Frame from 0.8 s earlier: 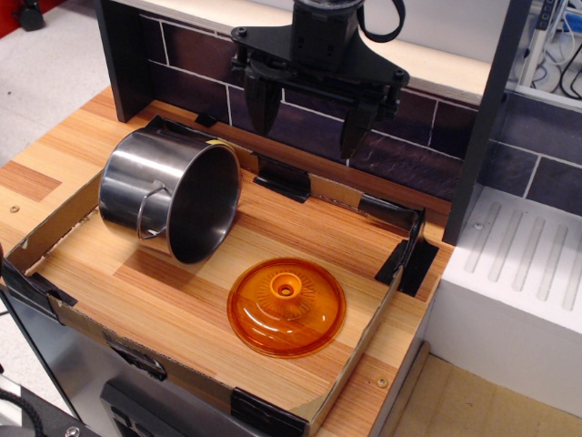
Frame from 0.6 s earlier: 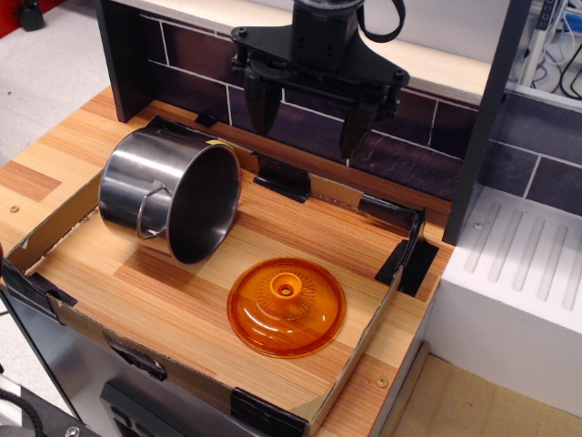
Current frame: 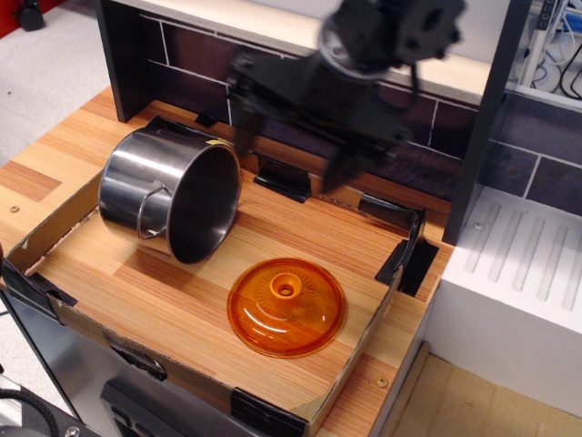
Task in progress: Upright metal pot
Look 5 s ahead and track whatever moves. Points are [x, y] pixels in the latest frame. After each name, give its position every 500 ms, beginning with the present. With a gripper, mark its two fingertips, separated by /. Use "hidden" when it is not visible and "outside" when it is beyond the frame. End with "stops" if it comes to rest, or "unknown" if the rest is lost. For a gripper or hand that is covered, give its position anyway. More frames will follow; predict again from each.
metal pot: [170, 196] [170, 196] [170, 196] [170, 196] [170, 196] [170, 196] [189, 194] [215, 195] [217, 200] [176, 196] [140, 203]
black robot gripper: [241, 155]/[327, 190] [176, 145]/[260, 187] [159, 155]/[241, 196] [142, 165]/[221, 205] [125, 175]/[202, 215] [127, 187]/[198, 223] [139, 201]/[192, 226] [150, 207]/[182, 220] [143, 206]/[169, 214] [100, 195]/[125, 202] [61, 196]/[85, 202]

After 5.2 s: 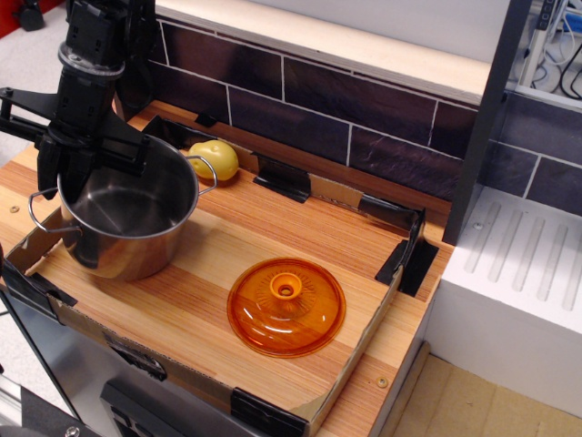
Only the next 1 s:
metal pot: [128, 208] [120, 220] [120, 220]
black robot gripper: [47, 198]/[70, 203] [25, 206]/[77, 222] [4, 161]/[87, 185]

